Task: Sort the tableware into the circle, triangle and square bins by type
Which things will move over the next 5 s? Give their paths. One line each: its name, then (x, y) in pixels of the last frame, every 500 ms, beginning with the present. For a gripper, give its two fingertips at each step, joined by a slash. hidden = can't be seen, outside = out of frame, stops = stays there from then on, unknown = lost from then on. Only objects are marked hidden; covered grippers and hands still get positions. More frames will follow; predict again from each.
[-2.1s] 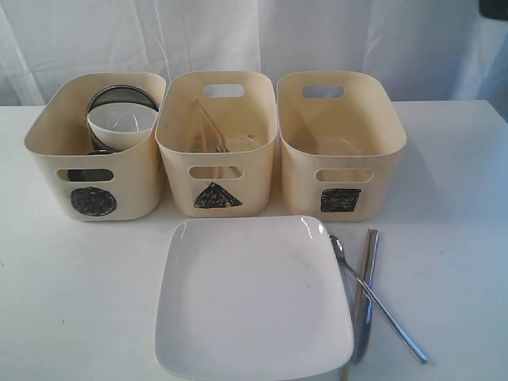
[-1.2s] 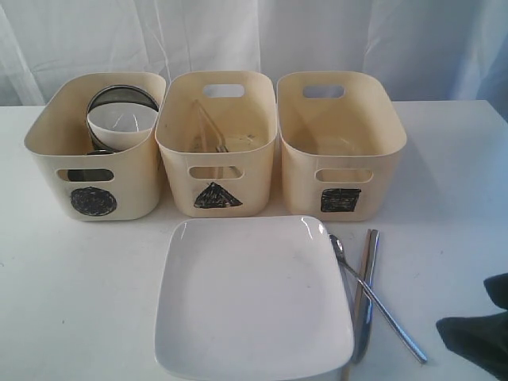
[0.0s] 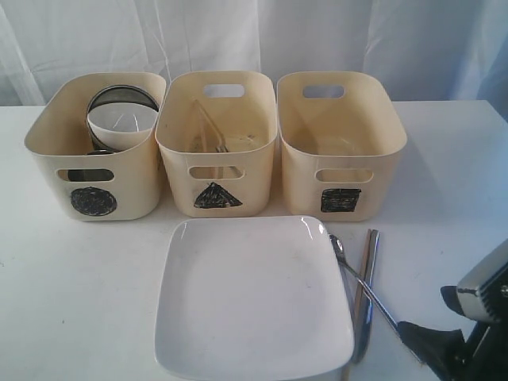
long metal spoon: (375, 296) (375, 296) (375, 296) (375, 296) (375, 296) (376, 296) (377, 288) (382, 254) (389, 208) (377, 160) (344, 95)
metal table knife: (367, 297) (367, 297) (367, 297) (367, 297) (367, 297) (370, 298) (377, 298) stops
black robot gripper: (398, 324)/(441, 290) (372, 320)/(414, 290) (360, 320)/(401, 290) (365, 298)/(398, 282) (358, 300)/(390, 283) (357, 294)/(383, 283) (362, 278)/(378, 272) (370, 244)/(380, 239) (378, 199)/(388, 193) (367, 153)/(377, 147) (336, 90)/(345, 85)

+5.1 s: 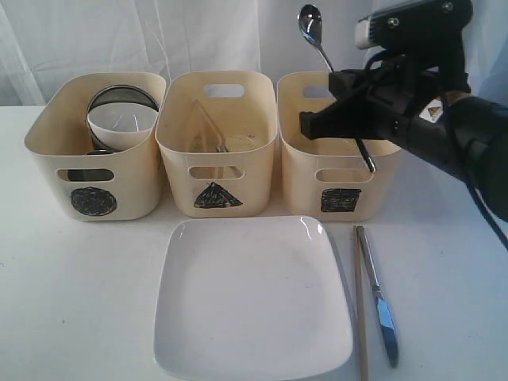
long metal spoon: (337, 83) (270, 59) (243, 55) (235, 102) (235, 157) stops
black robot gripper: (329, 78)/(339, 73) (263, 52)/(271, 48) (237, 50)/(246, 48) (223, 62)/(238, 59) (213, 62)/(237, 58) outside outside (352, 196)/(387, 172) (342, 237)/(379, 230) (342, 256)/(371, 245) (344, 264)/(369, 251)

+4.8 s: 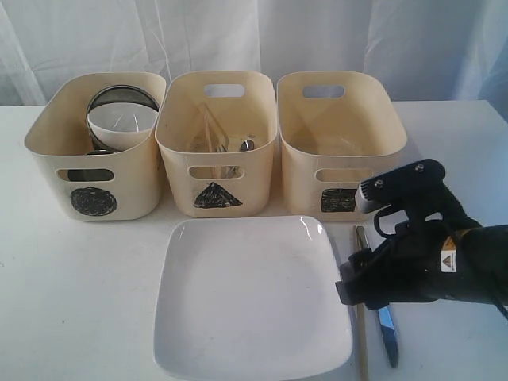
metal table knife: (379, 298) (379, 298) (379, 298) (379, 298) (380, 298) (382, 299) (388, 297) (399, 287) (413, 268) (408, 230) (381, 189)
black robot gripper: (341, 268)/(367, 254) (347, 258)/(373, 248) (352, 252)/(378, 249) (366, 240)/(387, 248) (366, 243)/(386, 249) (366, 249)/(382, 251) (363, 250)/(375, 248) (366, 242)/(376, 236) (381, 224)/(391, 216) (375, 183)/(386, 179) (350, 143)/(361, 137)

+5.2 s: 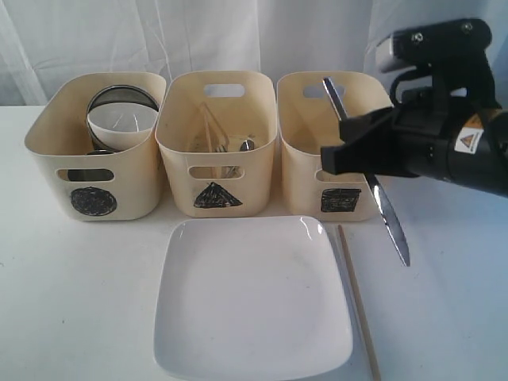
long metal spoon: (236, 158) (236, 158) (236, 158) (236, 158) (229, 158) (222, 159) stops
metal table knife: (370, 173) (306, 101) (261, 69) (238, 66) (222, 115) (211, 164) stops
black robot gripper: (340, 127)/(351, 121) (281, 54)/(291, 50) (239, 17)/(249, 14) (217, 22)/(227, 19) (218, 47)/(233, 44) (236, 69)/(256, 66) (295, 80)/(319, 68) (347, 155)/(378, 117) (366, 281)/(401, 266) (351, 282)/(384, 272) (344, 287)/(372, 276)

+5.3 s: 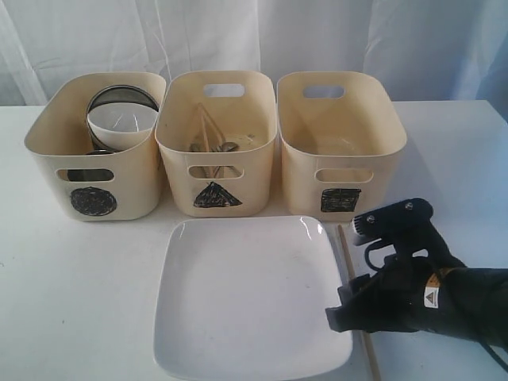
wooden chopstick: (359, 303) (359, 303) (359, 303) (364, 304) (370, 294) (377, 243) (383, 255) (388, 282) (393, 310) (394, 315) (393, 315)
black robot gripper: (339, 291)/(365, 279) (348, 293)/(372, 281) (349, 297)/(371, 287) (350, 291)/(366, 284) (352, 275)/(363, 268) (358, 222)/(367, 209) (368, 241)/(378, 225) (380, 277)/(390, 260) (392, 313)/(403, 294) (389, 322)/(403, 305) (388, 318)/(403, 307)

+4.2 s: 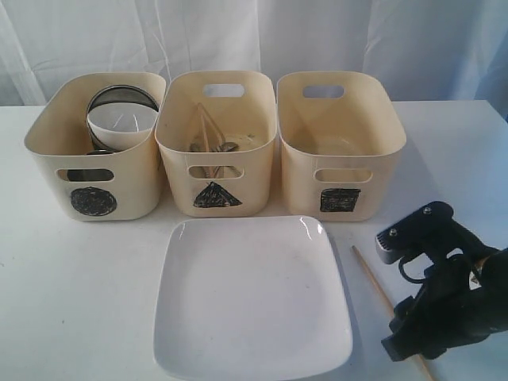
wooden chopstick: (395, 315) (394, 315) (388, 315) (390, 307) (397, 279) (391, 191) (350, 80) (292, 51) (255, 48) (246, 62) (232, 107)
black robot gripper: (390, 324)/(402, 303) (389, 320)/(403, 306) (386, 318)/(399, 309) (387, 305)/(396, 294) (391, 274)/(400, 265) (385, 193)/(396, 189) (344, 82)/(355, 79) (285, 52)/(295, 48) (249, 49)/(259, 46) (240, 68)/(250, 65) (235, 79)/(252, 75)

